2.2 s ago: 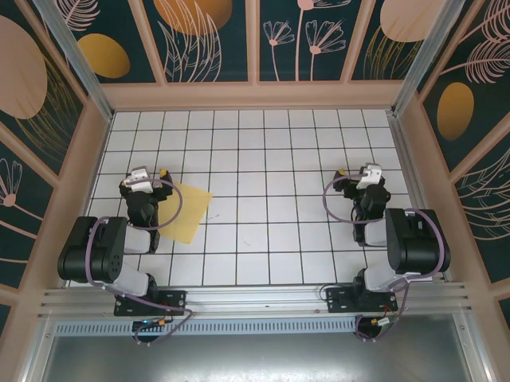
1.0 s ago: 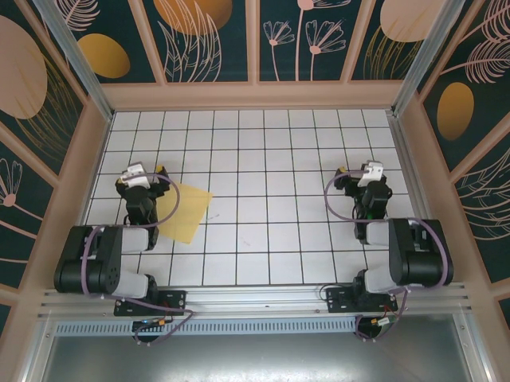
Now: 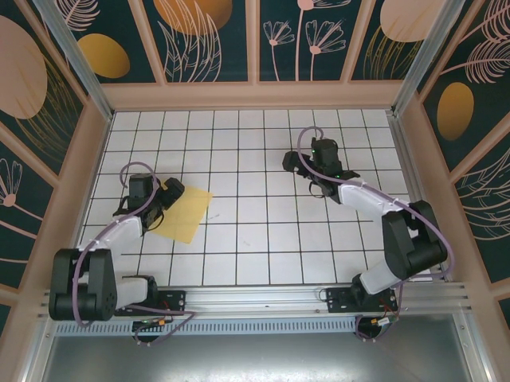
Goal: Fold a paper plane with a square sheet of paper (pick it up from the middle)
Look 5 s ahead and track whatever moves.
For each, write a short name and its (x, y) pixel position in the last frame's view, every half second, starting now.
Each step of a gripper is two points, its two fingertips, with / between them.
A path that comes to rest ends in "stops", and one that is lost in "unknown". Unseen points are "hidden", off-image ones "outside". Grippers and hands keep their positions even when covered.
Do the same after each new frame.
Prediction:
yellow paper sheet: (177, 210) (195, 204) (222, 201) (242, 202) (256, 205) (264, 207) stops
robot's left gripper: (161, 205)/(178, 187) (182, 204)/(199, 188) (231, 199)/(250, 186) (200, 180)/(219, 164) (195, 190)/(215, 174) (194, 194)/(213, 177) (191, 194)/(210, 177) (191, 195)/(210, 178) (191, 196)/(210, 179) (192, 201)/(211, 184) (193, 203)/(212, 185)
robot's right gripper: (289, 158)/(313, 165) (284, 163)/(308, 170) (294, 165)/(314, 172) (246, 183)/(261, 185) (256, 193)/(271, 195) (261, 189)/(282, 188) (250, 207)/(274, 197) (253, 206)/(274, 197) (256, 205)/(274, 197) (256, 202)/(276, 195) (258, 211)/(279, 203)

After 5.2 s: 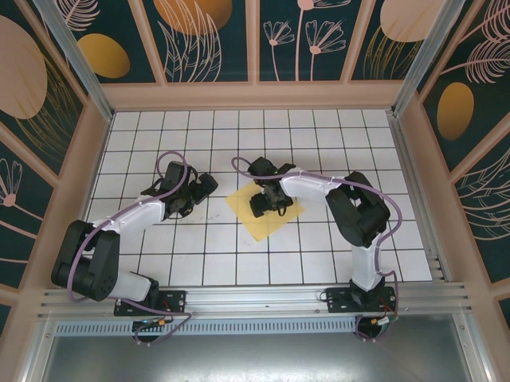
yellow paper sheet: (264, 205) (267, 200) (260, 187) (261, 190) (261, 190) (261, 190) (261, 195) (269, 195) stops
robot's left gripper: (193, 203)/(212, 186) (196, 205)/(214, 187) (210, 200)/(225, 183) (231, 196)/(241, 184) (238, 198)/(246, 190) (244, 192)/(247, 188) (246, 188)/(246, 188) (258, 187)/(259, 187) (258, 190)/(258, 189) (258, 189)/(259, 189) (241, 188)/(255, 180)
robot's right gripper: (260, 212)/(279, 204) (268, 206)/(277, 204) (264, 187)/(267, 188) (268, 190)/(271, 193) (268, 191)/(270, 195) (267, 191)/(270, 196) (268, 192)/(276, 203) (273, 188)/(288, 196) (273, 193)/(287, 199) (275, 195)/(286, 200) (278, 197)/(287, 200)

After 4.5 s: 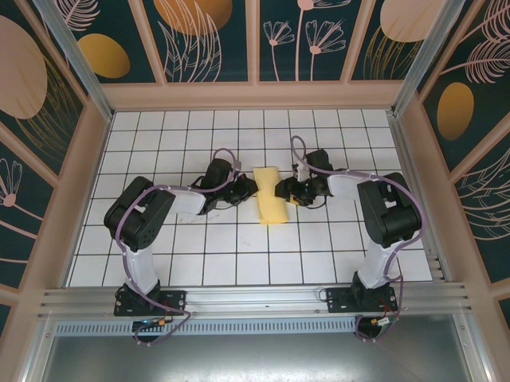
robot's left gripper: (258, 189)/(259, 189) (241, 187)/(255, 180) (231, 180)/(252, 171) (239, 183)/(259, 174) (247, 185)/(260, 177) (256, 185)/(262, 181) (261, 189)/(265, 187) (263, 193)/(266, 191) (261, 197)/(263, 196) stops
robot's right gripper: (275, 195)/(286, 200) (278, 197)/(287, 200) (277, 199)/(287, 202) (276, 200)/(287, 203) (276, 201)/(288, 203) (276, 201)/(288, 203) (276, 201)/(288, 203) (275, 201)/(288, 204) (275, 201)/(288, 204) (275, 198)/(288, 201) (281, 179)/(286, 180)

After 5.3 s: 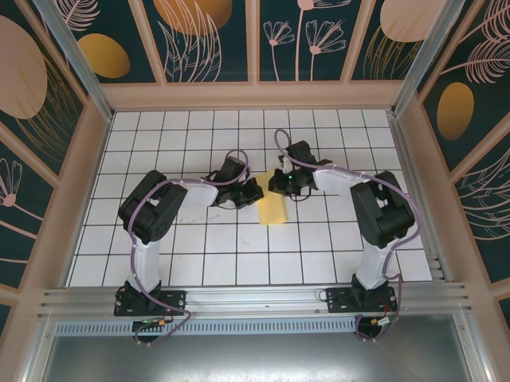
robot's right gripper: (270, 189)/(270, 189) (269, 195)/(270, 195) (278, 196)/(279, 196) (286, 188)/(286, 188) (276, 189)/(276, 189) (280, 180)/(281, 180) (271, 183)/(272, 183) (288, 177)/(288, 177) (270, 179)/(271, 179) (280, 175)/(280, 176) (284, 175)/(284, 175)

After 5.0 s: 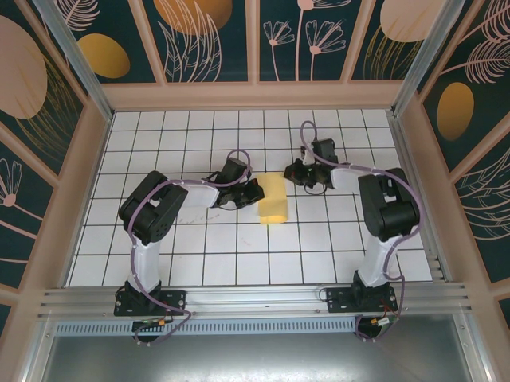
yellow paper sheet: (272, 197) (272, 197) (272, 197) (272, 197) (272, 197) (270, 198) (261, 201) (253, 204) stops
robot's left gripper: (261, 198)/(261, 198) (261, 198)/(261, 198) (261, 198)/(261, 198) (261, 198)/(261, 198) (261, 199)/(261, 198) (261, 199)/(261, 199) (249, 199)/(249, 199) (241, 202)/(242, 201) (254, 193)/(254, 193) (258, 195)/(259, 195) (258, 197)/(258, 197)
robot's right gripper: (284, 175)/(284, 175) (275, 200)/(276, 200) (286, 207)/(286, 207) (279, 197)/(279, 198) (279, 209)/(279, 209) (291, 220)/(291, 221) (285, 206)/(285, 206) (265, 202)/(266, 202) (264, 201)/(264, 202) stops

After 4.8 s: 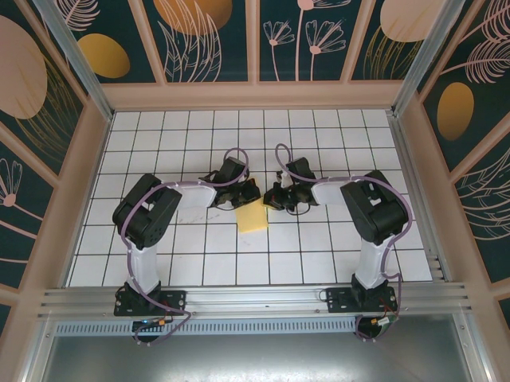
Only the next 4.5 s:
robot's left gripper: (258, 196)/(258, 196) (258, 197)/(258, 197) (257, 198)/(258, 197) (257, 198)/(257, 197) (257, 198)/(257, 197) (257, 198)/(257, 198) (254, 201)/(254, 200) (251, 195)/(251, 195) (247, 211)/(248, 210) (247, 216)/(248, 216)
robot's right gripper: (263, 203)/(263, 203) (261, 204)/(262, 204) (262, 206)/(262, 206) (263, 211)/(263, 211) (263, 214)/(263, 214) (264, 222)/(265, 222) (271, 223)/(272, 223) (264, 210)/(264, 210) (251, 195)/(252, 195) (251, 197)/(251, 197)

